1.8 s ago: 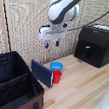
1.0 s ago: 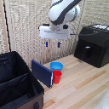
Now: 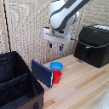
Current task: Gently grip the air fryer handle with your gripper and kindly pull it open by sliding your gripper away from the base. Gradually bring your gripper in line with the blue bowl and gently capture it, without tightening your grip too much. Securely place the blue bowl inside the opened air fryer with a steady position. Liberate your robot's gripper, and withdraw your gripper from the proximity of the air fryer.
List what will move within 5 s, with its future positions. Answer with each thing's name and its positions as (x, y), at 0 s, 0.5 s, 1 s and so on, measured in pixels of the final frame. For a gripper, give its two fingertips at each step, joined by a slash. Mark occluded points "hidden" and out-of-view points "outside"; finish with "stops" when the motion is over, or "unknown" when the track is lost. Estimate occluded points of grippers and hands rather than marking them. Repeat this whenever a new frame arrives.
gripper: (60, 50)/(52, 47) (62, 51)/(54, 49) (65, 52)/(58, 49) (71, 51)/(64, 48) (76, 52)/(70, 49) (82, 51)/(76, 48) (87, 49)/(80, 46) (90, 51)/(84, 48) (89, 53)/(82, 51) (90, 53)/(85, 52) (89, 53)/(86, 53)

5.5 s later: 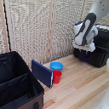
black air fryer drawer: (91, 52) (90, 53) (89, 53) (88, 54) (87, 55) (86, 55) (85, 57) (84, 58) stops
gripper: (87, 54)/(84, 53) (85, 54)/(82, 53) (85, 54)/(82, 54) (81, 55)/(78, 54) (82, 55)/(79, 54) (82, 55)/(79, 54) (79, 58)/(76, 57) (78, 62)/(75, 61) (79, 61)/(74, 59) (80, 52)/(72, 50) (76, 51)/(67, 50)

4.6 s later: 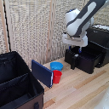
blue bowl: (57, 67) (57, 67) (57, 67) (57, 67) (57, 67) (57, 67) (57, 65) (58, 53) (60, 43) (66, 36) (72, 42)
gripper: (80, 51)/(72, 49) (75, 51)/(66, 50) (74, 57)/(65, 56) (73, 64)/(63, 64) (70, 70)/(61, 70) (68, 70)/(62, 70) (65, 67)/(64, 67) (65, 54)/(65, 54) (66, 44)/(66, 44) (73, 38)/(72, 38) (82, 38)/(82, 38)

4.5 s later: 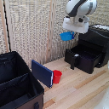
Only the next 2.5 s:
blue bowl: (66, 36) (72, 42) (77, 47) (82, 52) (80, 54) (79, 55)
gripper: (73, 38)/(72, 38) (82, 38)/(82, 38) (87, 45)/(87, 45) (88, 54)/(88, 54) (85, 57)/(85, 57) (86, 55)/(84, 54)

